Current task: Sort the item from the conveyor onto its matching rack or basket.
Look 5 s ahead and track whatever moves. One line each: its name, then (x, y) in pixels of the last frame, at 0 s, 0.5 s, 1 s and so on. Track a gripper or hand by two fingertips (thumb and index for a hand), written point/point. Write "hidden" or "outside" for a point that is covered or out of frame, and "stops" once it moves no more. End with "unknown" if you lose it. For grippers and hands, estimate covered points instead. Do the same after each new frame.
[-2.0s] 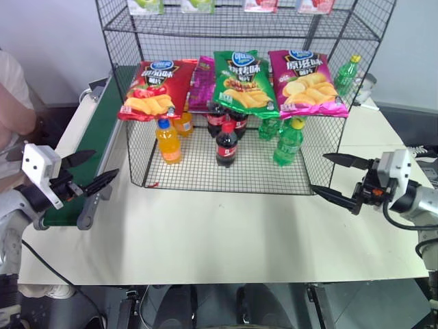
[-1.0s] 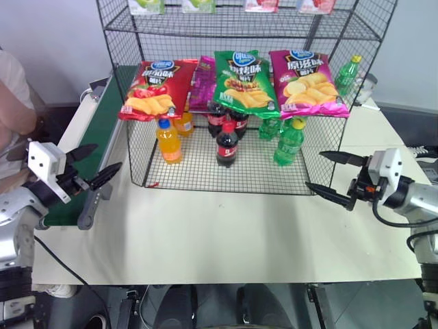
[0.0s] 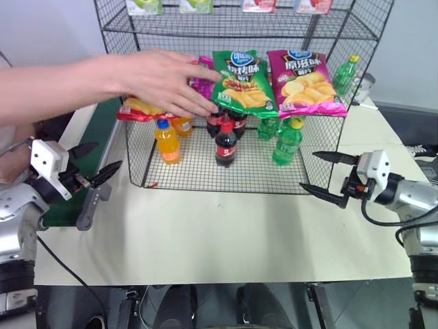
green chip bag: (244, 84) (243, 83) (189, 61) (73, 45) (33, 68) (74, 69) (125, 76) (114, 84) (103, 97) (93, 114) (83, 133)
left gripper: (98, 143)/(123, 161) (98, 144)/(122, 161) (97, 138)/(122, 156) (98, 139)/(123, 156) (101, 142)/(126, 159) (109, 150)/(132, 165) (107, 160)/(130, 168) (109, 173)/(129, 173) (71, 163)/(98, 171) (44, 172)/(75, 194) (29, 187)/(56, 209)
right gripper: (312, 153)/(299, 184) (309, 153)/(297, 183) (309, 155)/(297, 185) (306, 158)/(295, 187) (306, 157)/(294, 187) (307, 160)/(295, 190) (304, 161)/(292, 192) (299, 164)/(287, 195) (266, 167)/(259, 200) (231, 177)/(229, 212) (224, 179)/(224, 214)
hand on the right: (195, 59)/(222, 77) (218, 75)/(243, 87) (165, 64)/(186, 61) (59, 56)/(77, 44) (39, 79)/(52, 74) (63, 69)/(79, 60) (114, 82)/(128, 90) (87, 81)/(99, 71) (30, 125)/(37, 130) (30, 136)/(39, 139) (29, 136)/(37, 139)
hand on the left: outside outside outside outside (43, 68)/(57, 68) (38, 63)/(49, 58) (3, 56)/(9, 46) (7, 59)/(7, 47) (5, 46)/(11, 30) (23, 34)/(35, 16) (62, 49)/(73, 36)

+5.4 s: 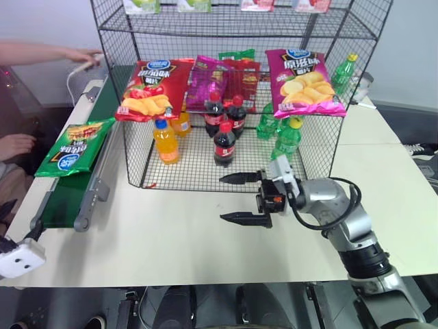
green chip bag: (75, 148) (67, 167) (62, 182) (72, 189) (100, 199) (129, 209) (180, 202) (205, 202) (212, 207) (217, 201) (226, 161)
left gripper: (17, 199)/(41, 221) (20, 200)/(43, 222) (34, 188)/(50, 211) (61, 190)/(68, 202) (91, 199)/(97, 208) (121, 207)/(126, 215) (166, 199)/(170, 205) (188, 199)/(193, 205) (195, 201)/(199, 206) (190, 197)/(194, 204) (161, 181)/(170, 197)
right gripper: (219, 180)/(220, 216) (216, 179)/(217, 216) (217, 177)/(216, 213) (222, 174)/(221, 209) (230, 173)/(230, 205) (237, 172)/(239, 202) (243, 180)/(246, 205) (245, 197)/(247, 225) (239, 206)/(239, 231) (235, 210)/(234, 219) (242, 178)/(242, 184)
hand on the right: (27, 136)/(36, 139) (24, 109)/(35, 115) (15, 103)/(25, 112) (3, 104)/(10, 116) (3, 103)/(9, 115) (2, 102)/(8, 115) (8, 90)/(15, 105) (7, 90)/(13, 103) (8, 87)/(15, 98) (7, 87)/(15, 97) (6, 93)/(16, 98)
hand on the left: (92, 62)/(103, 52) (42, 77)/(56, 88) (18, 92)/(29, 103) (6, 88)/(15, 99) (6, 85)/(16, 95) (7, 81)/(18, 91) (12, 75)/(24, 86) (11, 73)/(21, 85) (8, 69)/(18, 82) (11, 64)/(22, 78) (12, 66)/(24, 80)

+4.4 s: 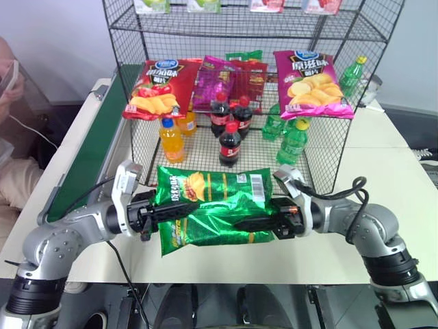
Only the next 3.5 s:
green chip bag: (214, 208) (228, 173) (218, 110) (234, 96) (250, 82) (250, 79) (243, 80) (237, 81)
left gripper: (196, 199)/(200, 204) (168, 188)/(173, 204) (133, 154)/(157, 171) (143, 153)/(167, 172) (153, 153)/(178, 172) (155, 154)/(181, 173) (157, 157)/(182, 176) (158, 160)/(183, 178)
right gripper: (234, 215)/(233, 225) (239, 190)/(239, 196) (257, 128)/(256, 136) (264, 109)/(262, 117) (271, 89)/(267, 98) (261, 80)/(255, 94) (242, 73)/(231, 97) (223, 66)/(208, 100)
hand on the right: (7, 86)/(15, 97) (7, 95)/(16, 98) (3, 89)/(14, 97) (6, 91)/(17, 97) (9, 93)/(21, 97) (14, 103)/(26, 107) (21, 118)/(31, 123) (27, 133)/(35, 139)

